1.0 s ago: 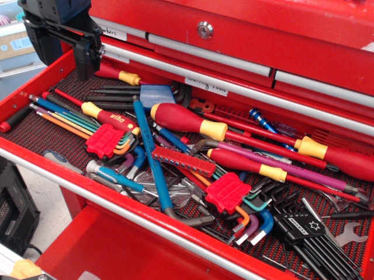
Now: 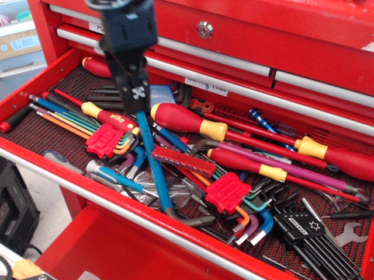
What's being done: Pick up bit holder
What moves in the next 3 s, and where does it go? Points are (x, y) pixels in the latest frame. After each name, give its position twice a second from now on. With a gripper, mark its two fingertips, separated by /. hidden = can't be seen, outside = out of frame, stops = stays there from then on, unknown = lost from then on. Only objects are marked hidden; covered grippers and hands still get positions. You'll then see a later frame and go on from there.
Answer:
red bit holder: (183, 161) (183, 161) (183, 161) (183, 161) (183, 161) (193, 158) (185, 132)
black robot gripper: (137, 114)/(132, 93) (167, 143)/(168, 119) (176, 169)/(180, 143) (174, 177)/(181, 151) (175, 183)/(182, 156) (171, 173)/(176, 156) (161, 146)/(165, 131)

